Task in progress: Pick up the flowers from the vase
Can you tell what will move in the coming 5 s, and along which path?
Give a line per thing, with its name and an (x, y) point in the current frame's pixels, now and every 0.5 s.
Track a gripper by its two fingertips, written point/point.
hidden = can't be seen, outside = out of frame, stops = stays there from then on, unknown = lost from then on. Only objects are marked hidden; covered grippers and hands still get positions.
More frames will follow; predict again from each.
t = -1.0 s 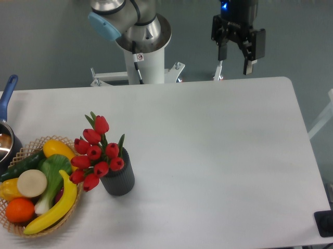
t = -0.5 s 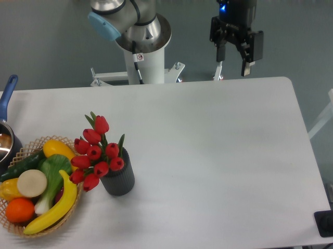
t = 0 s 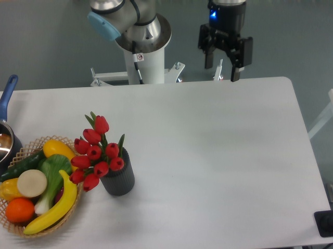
gripper: (234, 80)/(210, 68) (224, 88)/(195, 78) (181, 106)/(154, 92) (160, 119)/(135, 100) (150, 132)/(126, 111) (141, 152)/(120, 129) (136, 165)/(116, 141) (130, 169)/(111, 144) (124, 175)/(106, 149) (119, 178)/(102, 152) (114, 179)/(99, 152)

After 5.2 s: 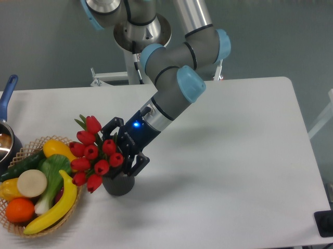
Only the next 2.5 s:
red tulip bouquet: (95, 154) (92, 160) (91, 155) (96, 138) (102, 122) (115, 107)
gripper: (113, 178)/(98, 152) (105, 173)/(97, 159) (104, 169)/(97, 157) (100, 158)/(92, 145) (106, 142)/(95, 129) (121, 130)/(108, 116)

